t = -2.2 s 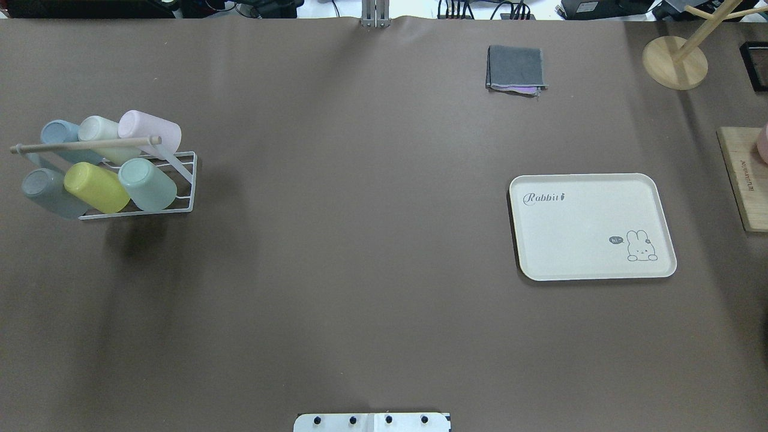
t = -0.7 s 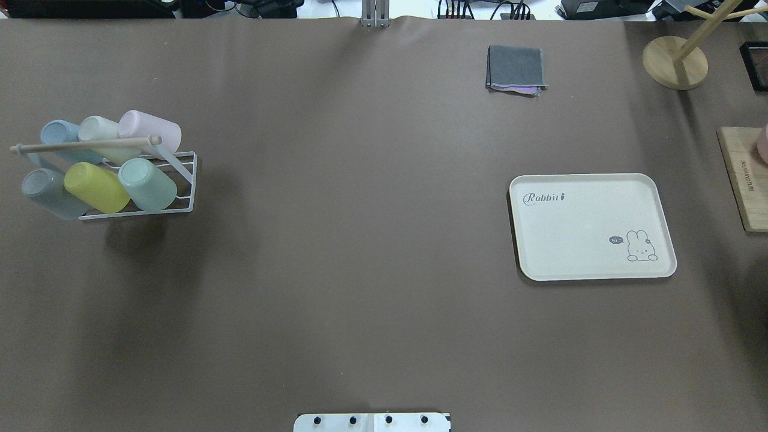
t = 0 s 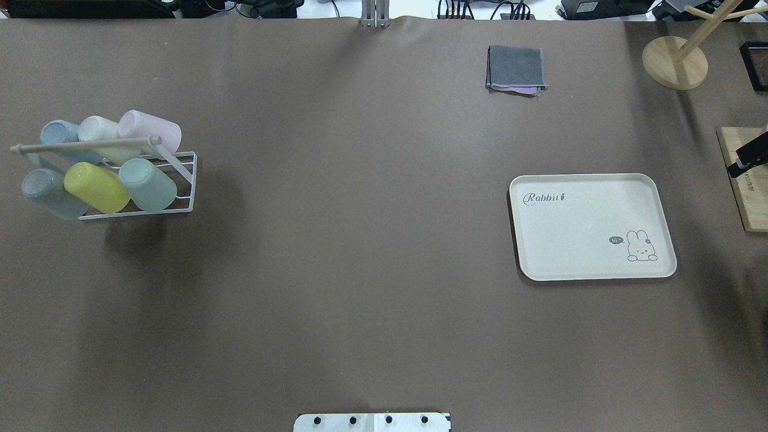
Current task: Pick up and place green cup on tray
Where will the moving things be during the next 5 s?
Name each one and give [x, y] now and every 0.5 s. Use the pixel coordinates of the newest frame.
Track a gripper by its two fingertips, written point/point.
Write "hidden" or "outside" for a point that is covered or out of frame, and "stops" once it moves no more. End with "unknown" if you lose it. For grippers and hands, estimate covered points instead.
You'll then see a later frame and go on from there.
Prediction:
robot's left gripper: outside outside outside/[40, 126] [81, 165]/[137, 159] [123, 193]/[180, 190] [130, 212]/[186, 211] [132, 237]/[188, 234] [102, 238]/[157, 233] [96, 239]/[146, 231] [86, 236]/[137, 229] [79, 242]/[135, 243]
robot's right gripper: [733, 173]/outside [705, 181]/[745, 180] [678, 189]/[719, 192] [657, 197]/[696, 200] [654, 200]/[686, 202] [651, 206]/[679, 208] [652, 212]/[677, 214] [657, 216]/[676, 217] [655, 219]/[674, 220] [655, 220]/[672, 221] [659, 221]/[667, 221]

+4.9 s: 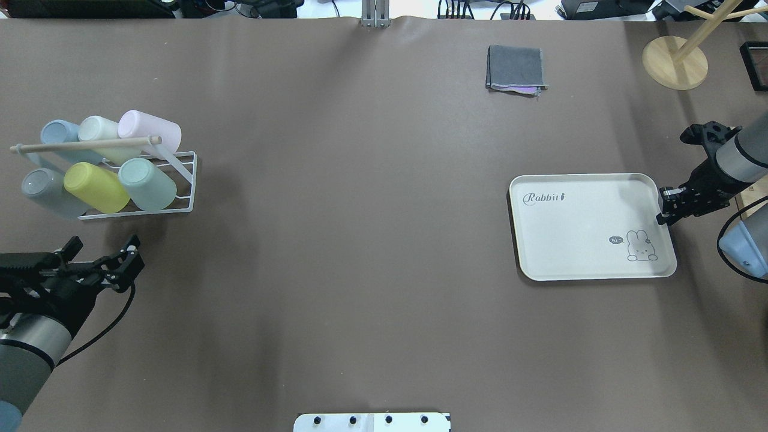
white rabbit tray: [592, 227] [592, 227] [591, 224] [590, 221] [583, 217] [567, 207] [560, 193] [543, 177] [485, 177] [418, 197] [375, 208]
robot's left gripper: [82, 240]/[136, 238] [75, 240]/[134, 256] [70, 219]/[113, 252] [80, 211]/[73, 237] [100, 234]/[77, 256] [105, 242]/[80, 262] [124, 248]/[78, 256] [141, 253]/[90, 257] [142, 248]/[92, 253] [149, 232]/[99, 239] [160, 217]/[112, 226]
robot's right gripper: [659, 221]/[667, 221] [661, 222]/[667, 222] [662, 222]/[665, 222] [662, 221]/[664, 221] [657, 216]/[658, 216] [640, 204]/[642, 204] [642, 190]/[644, 190] [629, 172]/[631, 172] [567, 169]/[569, 170] [502, 189]/[504, 189] [454, 198]/[456, 198]

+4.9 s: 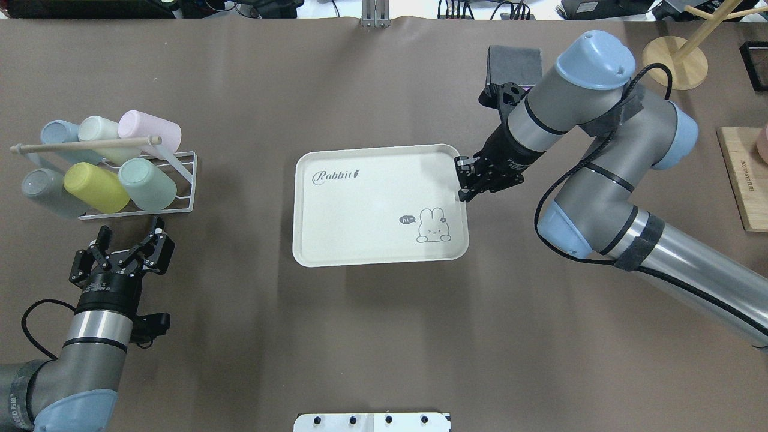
white rabbit tray: [380, 205] [356, 216] [356, 224] stops
robot's left gripper: [158, 219]/[110, 228] [160, 208]/[111, 218] [161, 205]/[113, 214] [178, 204]/[131, 214] [171, 194]/[123, 204] [164, 189]/[116, 199] [166, 187]/[117, 197] [169, 182]/[121, 193] [167, 177]/[119, 188] [181, 177]/[134, 188] [187, 175]/[142, 186]
robot's right gripper: [463, 198]/[465, 198] [435, 205]/[437, 206] [432, 215]/[434, 215] [431, 213]/[441, 214] [434, 188]/[471, 193] [500, 150]/[537, 158] [568, 139]/[607, 143] [625, 168]/[669, 170] [691, 193]/[738, 194] [753, 194]/outside outside

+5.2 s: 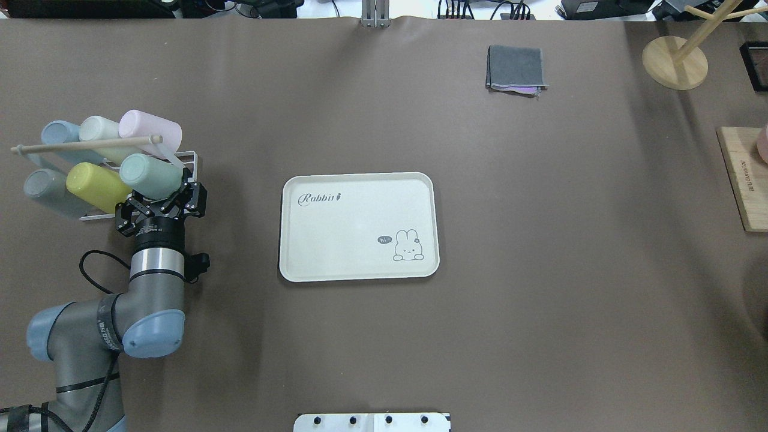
green cup: [151, 178] [146, 179] [143, 181] [142, 181] [142, 179] [142, 176] [131, 172] [124, 169] [119, 164] [118, 159] [137, 163]
robot's left gripper: [186, 172]/[141, 184] [175, 169]/[130, 181] [168, 170]/[123, 182] [170, 172]/[124, 183] [169, 172]/[127, 182] [169, 170]/[130, 179] [161, 167]/[120, 176] [158, 163]/[115, 171] [150, 158]/[106, 166] [154, 150]/[111, 159] [167, 148]/[139, 167]

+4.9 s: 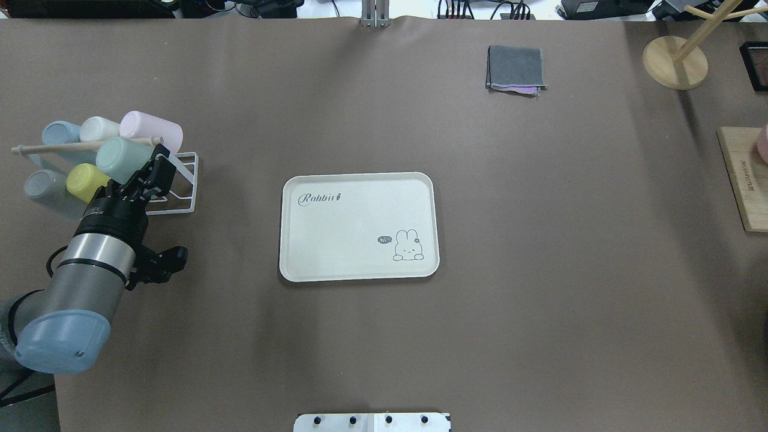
green cup: [127, 162] [169, 165] [195, 167] [218, 167] [247, 161] [261, 160] [268, 164] [278, 163] [284, 159] [282, 154] [277, 147]
robot's left gripper: [164, 149]/[132, 166] [191, 143]/[178, 170] [210, 141]/[215, 174] [223, 142]/[238, 175] [258, 134]/[269, 168] [271, 133]/[281, 167] [277, 141]/[286, 172] [290, 135]/[301, 167] [292, 133]/[304, 166] [281, 129]/[297, 160] [270, 121]/[293, 151]

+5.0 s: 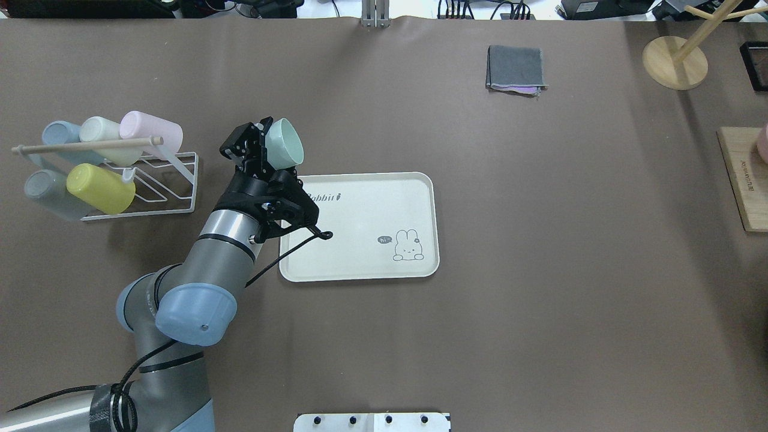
green cup: [277, 146] [275, 141] [276, 144] [282, 152] [289, 165] [287, 178] [286, 168] [285, 165] [298, 170] [324, 168] [333, 169]
robot's left gripper: [269, 121]/[293, 151] [260, 119]/[292, 144] [256, 125]/[295, 146] [265, 136]/[302, 151] [276, 148]/[310, 161] [273, 168]/[305, 174] [275, 158]/[309, 160] [266, 156]/[299, 154] [286, 164]/[318, 161] [314, 162]/[345, 160] [319, 162]/[351, 160]

